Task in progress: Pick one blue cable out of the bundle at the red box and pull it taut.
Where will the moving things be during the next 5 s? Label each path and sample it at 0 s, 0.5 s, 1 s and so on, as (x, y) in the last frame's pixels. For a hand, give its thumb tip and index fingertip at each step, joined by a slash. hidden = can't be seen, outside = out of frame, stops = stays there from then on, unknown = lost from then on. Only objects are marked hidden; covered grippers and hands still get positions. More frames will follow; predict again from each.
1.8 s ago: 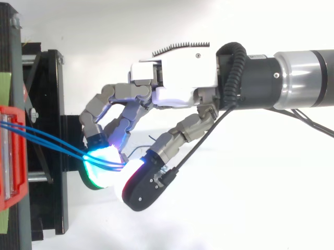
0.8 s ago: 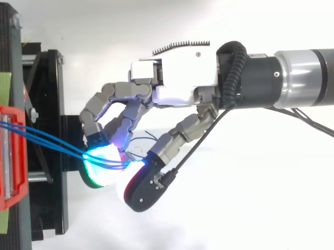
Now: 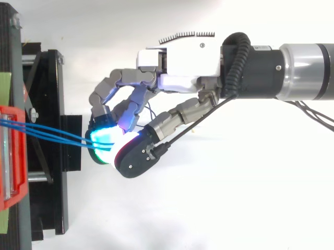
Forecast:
blue cable: (82, 139) (82, 138) (83, 136) (84, 132) (86, 128) (89, 126) (91, 125) (93, 124) (95, 124) stops
blue cable: (78, 143) (78, 143) (79, 141) (81, 136) (82, 132) (85, 129) (88, 129) (90, 129) (92, 130) stops
blue cable: (78, 145) (78, 144) (79, 143) (81, 138) (82, 134) (85, 130) (88, 130) (90, 130) (92, 131) stops
robot hand: (116, 167)/(102, 161) (116, 167)/(103, 161) (118, 164)/(105, 157) (120, 156)/(109, 150) (121, 148)/(112, 144) (135, 160)/(115, 143) (128, 151)/(119, 142) (129, 149)/(124, 142) (134, 150)/(130, 140) (129, 146)/(128, 140) (122, 141)/(123, 140)

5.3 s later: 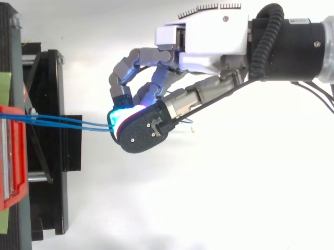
blue cable: (93, 129) (94, 131) (95, 132) (95, 129) (95, 131) (96, 138) (96, 140) (96, 141) (96, 141) (96, 139) (97, 138)
blue cable: (93, 130) (94, 132) (95, 134) (95, 130) (95, 132) (96, 140) (96, 143) stops
robot hand: (119, 141)/(121, 142) (119, 148)/(118, 142) (118, 152)/(115, 142) (110, 141)/(113, 140) (109, 142)/(115, 139) (114, 150)/(117, 141) (124, 158)/(118, 141) (134, 167)/(118, 143) (133, 164)/(118, 143) (113, 140)/(115, 141) (110, 138)/(116, 139)

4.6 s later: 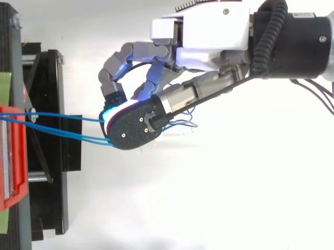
blue cable: (99, 121) (100, 121) (101, 122) (103, 121) (105, 119) (109, 122) (109, 124) (107, 125) (106, 127) (104, 128) (104, 130)
blue cable: (96, 139) (97, 138) (98, 137) (99, 135) (102, 134) (104, 134) (97, 139) (82, 150) (72, 156) (68, 158) (68, 157)
blue cable: (96, 143) (97, 142) (98, 142) (99, 141) (102, 139) (104, 141) (98, 150) (85, 166) (76, 176) (74, 178) (73, 179)
robot hand: (109, 135)/(115, 140) (110, 139)/(116, 139) (111, 142)/(117, 137) (111, 143)/(117, 135) (113, 145)/(118, 131) (120, 150)/(122, 130) (123, 150)/(123, 131) (126, 150)/(124, 133) (128, 151)/(126, 136) (129, 152)/(127, 141) (127, 155)/(125, 143)

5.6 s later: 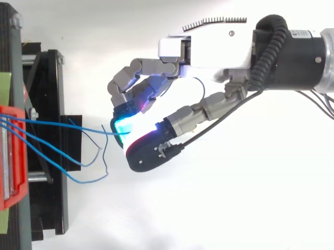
robot hand: (127, 158)/(125, 145) (127, 157)/(125, 147) (127, 155)/(125, 149) (125, 154)/(124, 150) (123, 153)/(122, 150) (122, 153)/(121, 149) stops

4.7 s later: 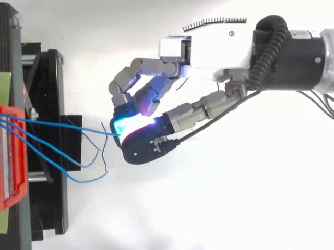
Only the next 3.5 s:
blue cable: (107, 134) (107, 133) (109, 132) (113, 138) (118, 148) (118, 153) stops
blue cable: (67, 157) (67, 157) (67, 157) (65, 159) (62, 163) stops
blue cable: (72, 179) (72, 179) (72, 179) (69, 180) (65, 181) (63, 181) stops
robot hand: (123, 151)/(124, 146) (123, 150)/(124, 145) (127, 149)/(128, 144) (136, 149)/(135, 143) (146, 149)/(141, 143) (149, 149)/(141, 143) stops

